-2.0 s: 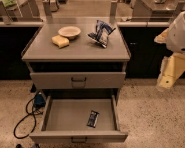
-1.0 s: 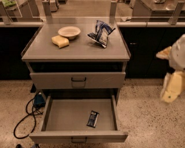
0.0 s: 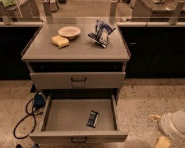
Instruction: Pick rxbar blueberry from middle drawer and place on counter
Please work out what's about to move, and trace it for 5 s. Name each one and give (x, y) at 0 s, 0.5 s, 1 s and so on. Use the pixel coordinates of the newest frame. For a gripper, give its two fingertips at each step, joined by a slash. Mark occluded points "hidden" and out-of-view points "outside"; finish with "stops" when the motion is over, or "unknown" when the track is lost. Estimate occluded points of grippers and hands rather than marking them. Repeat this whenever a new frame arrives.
robot gripper with yellow fingers: (149, 116)/(153, 147) (139, 119)/(143, 147) (137, 121)/(141, 147) (120, 113)/(126, 145) (98, 97)/(104, 135) (95, 94)/(101, 130) (86, 84)/(94, 116) (86, 78)/(92, 109) (87, 83)/(93, 113) (90, 95)/(95, 124) (92, 99)/(97, 129)

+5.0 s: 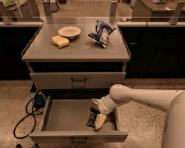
dark blue snack bar: (93, 119) (93, 119) (93, 119) (93, 119) (93, 119) (93, 119) (92, 120) (92, 120) (92, 120) (93, 120) (96, 116)
robot gripper with yellow fingers: (92, 99)/(97, 129) (93, 100)/(96, 128) (95, 101)/(96, 128) (96, 103)/(96, 129) (97, 105)/(95, 130) (95, 109)/(94, 131) (96, 111)/(93, 133) (96, 111)/(92, 132) (95, 111)/(91, 130) (95, 112)/(91, 127) (98, 108)/(94, 122)

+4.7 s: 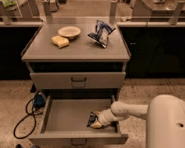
dark blue snack bar: (93, 120) (98, 114) (103, 108) (107, 100) (107, 91) (108, 82) (107, 66) (103, 52) (98, 48) (94, 46) (91, 44)
robot gripper with yellow fingers: (95, 112)/(91, 126) (99, 106)/(96, 120) (104, 101)/(101, 114) (108, 93)/(105, 106) (108, 83)/(105, 97) (108, 74)/(106, 88) (107, 56)/(105, 73) (103, 41)/(102, 59) (96, 38)/(97, 53) (93, 37)/(94, 51) (89, 36)/(90, 49)

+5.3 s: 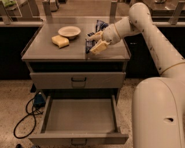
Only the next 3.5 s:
robot gripper with yellow fingers: (88, 38)/(90, 51) (90, 39)/(90, 51) (90, 36)/(90, 48) (91, 38)/(91, 50) (91, 40)/(91, 51) (92, 40)/(92, 51) (92, 40)/(92, 51) (94, 37)/(96, 57)

